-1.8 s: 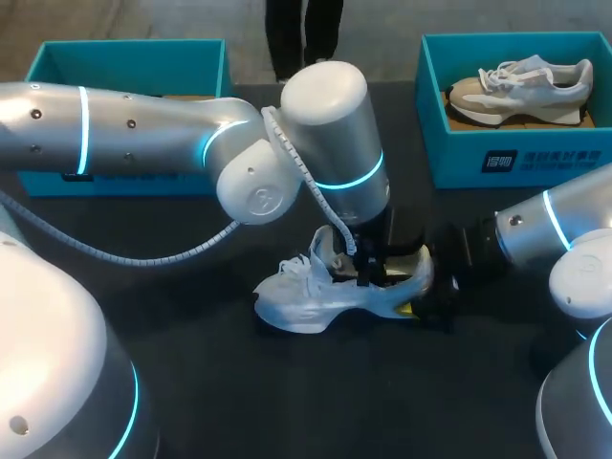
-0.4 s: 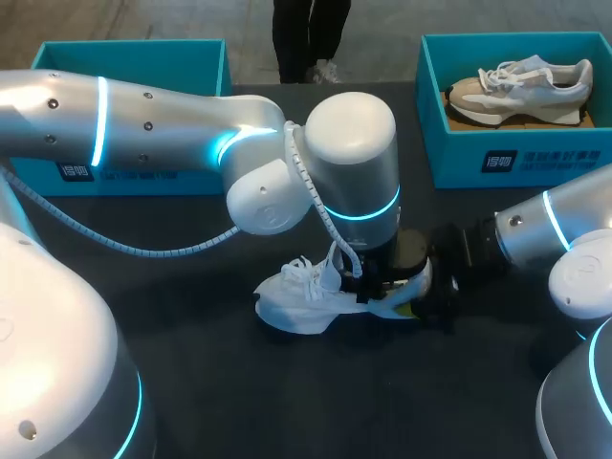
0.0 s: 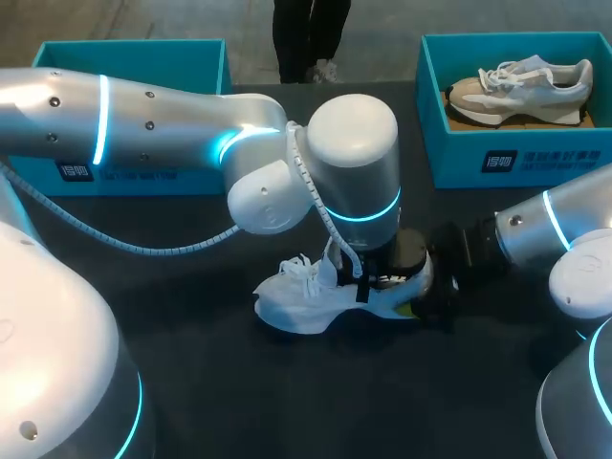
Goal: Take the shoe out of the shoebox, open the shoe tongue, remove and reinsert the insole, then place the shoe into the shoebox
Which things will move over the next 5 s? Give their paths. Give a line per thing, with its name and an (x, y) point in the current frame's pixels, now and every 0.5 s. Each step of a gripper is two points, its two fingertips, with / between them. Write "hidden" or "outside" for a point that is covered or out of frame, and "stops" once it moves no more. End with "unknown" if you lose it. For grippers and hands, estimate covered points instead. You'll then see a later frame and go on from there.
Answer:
blue and black insole: (342, 290) (342, 290) (342, 290) (344, 287) (346, 283) (349, 277) (356, 273) stops
robot's left gripper: (372, 283)/(371, 296) (372, 292)/(372, 293) (374, 290)/(374, 291) (370, 282)/(370, 282) (361, 275)/(361, 276) (368, 265)/(368, 265) (386, 259)/(386, 260) (395, 249)/(394, 267) (390, 258)/(393, 285) (384, 256)/(390, 277) (379, 253)/(388, 274)

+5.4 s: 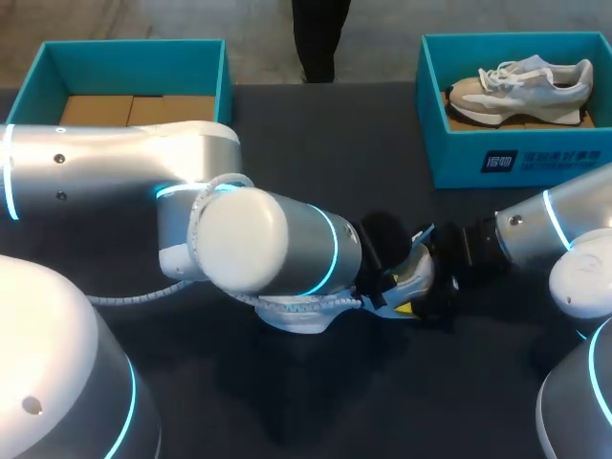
blue and black insole: (360, 272) (360, 272) (367, 265) (375, 259) (383, 251) (404, 235) (420, 218) (419, 199) (410, 177) (403, 159) (401, 159)
robot's left gripper: (379, 252)/(391, 276) (379, 254)/(391, 275) (388, 262)/(389, 264) (397, 251)/(398, 253) (405, 235)/(406, 237) (423, 220)/(423, 222) (433, 206)/(432, 208) (430, 184)/(430, 185) (420, 158)/(420, 159) (403, 143)/(402, 145) (403, 145)/(402, 146)

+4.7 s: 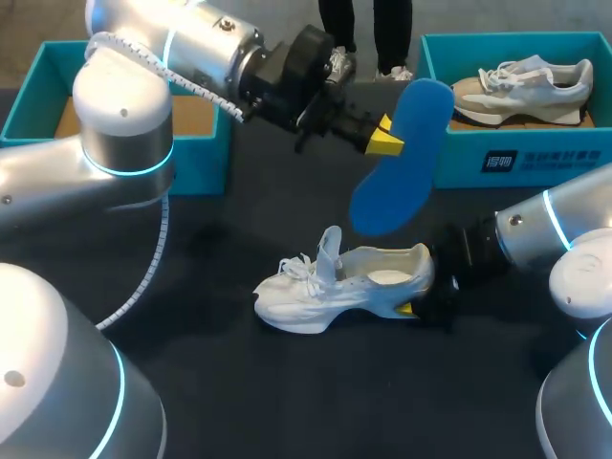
blue and black insole: (403, 160) (401, 159) (412, 137) (410, 143) (405, 166) (392, 175) (386, 179) stops
robot's left gripper: (403, 145)/(402, 146) (403, 144)/(402, 145) (411, 112)/(411, 112) (401, 104)/(401, 104) (396, 127)/(396, 127) (381, 139)/(381, 139) (376, 141)/(375, 141) stops
robot's right gripper: (397, 310)/(393, 273) (397, 310)/(393, 273) (397, 310)/(393, 273) (397, 310)/(393, 273) (397, 310)/(393, 273) (397, 310)/(393, 273) (397, 310)/(393, 273) (398, 313)/(394, 272) (396, 304)/(394, 264) (403, 294)/(403, 253) (411, 285)/(413, 244)

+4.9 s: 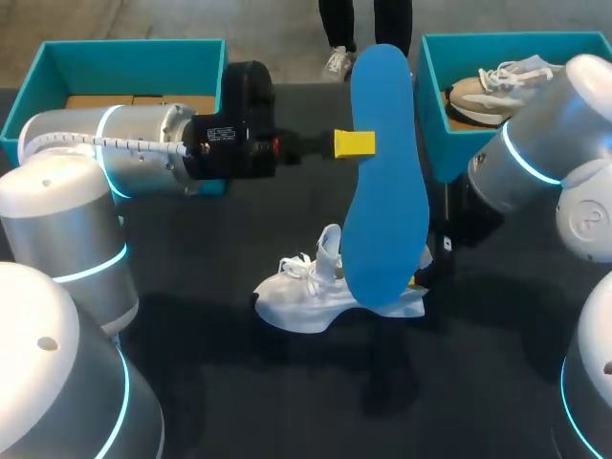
white sneaker: (344, 289) (344, 289) (344, 289) (344, 289) (344, 289) (344, 289) (344, 289) (344, 289) (344, 288) (344, 285) (340, 258)
robot's right gripper: (410, 286)/(411, 245) (411, 282)/(414, 240) (413, 274)/(416, 233) (409, 275)/(410, 232) (406, 274)/(407, 231) (400, 265)/(401, 223) (381, 263)/(380, 224) (377, 277)/(376, 240) (382, 271)/(382, 260) (381, 267)/(381, 265) (383, 265)/(384, 264)

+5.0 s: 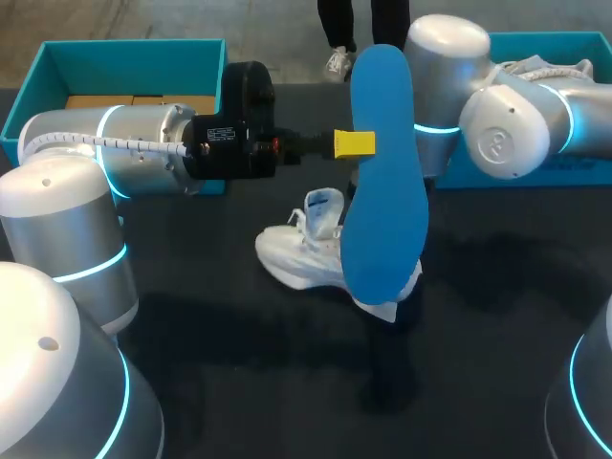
white sneaker: (340, 258) (351, 248) (353, 241) (350, 241) (347, 249) (347, 258) stops
robot's right gripper: (383, 265)/(384, 264) (391, 268)/(393, 267) (386, 269)/(388, 269) (378, 269)/(380, 269) (374, 280)/(376, 279) (362, 284)/(383, 283) (352, 265)/(399, 264) (358, 264)/(405, 263) (362, 234)/(408, 241) (382, 194)/(417, 212) (406, 174)/(421, 202)

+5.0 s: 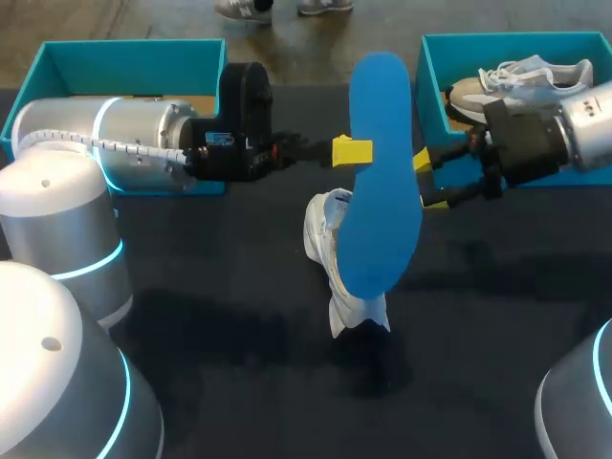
blue and black insole: (381, 178) (357, 160) (350, 157) (348, 159) (345, 161) (350, 176) (363, 186) (372, 188) (374, 188) (377, 187) (376, 201)
robot's left gripper: (374, 148)/(374, 149) (347, 149)/(346, 150) (348, 141)/(347, 143) (341, 164)/(341, 166) (335, 164)/(335, 165) (337, 181)/(336, 182) (356, 191)/(355, 192) (376, 196)/(375, 197) (376, 196)/(374, 199) (371, 180)/(353, 216) (356, 159)/(323, 207)
robot's right gripper: (406, 174)/(421, 202) (413, 169)/(423, 198) (416, 168)/(423, 199) (413, 166)/(420, 196) (424, 158)/(427, 189) (427, 146)/(428, 178) (400, 158)/(400, 186) (385, 164)/(385, 179) (378, 171)/(378, 173) (378, 177)/(378, 179) (377, 190)/(378, 192)

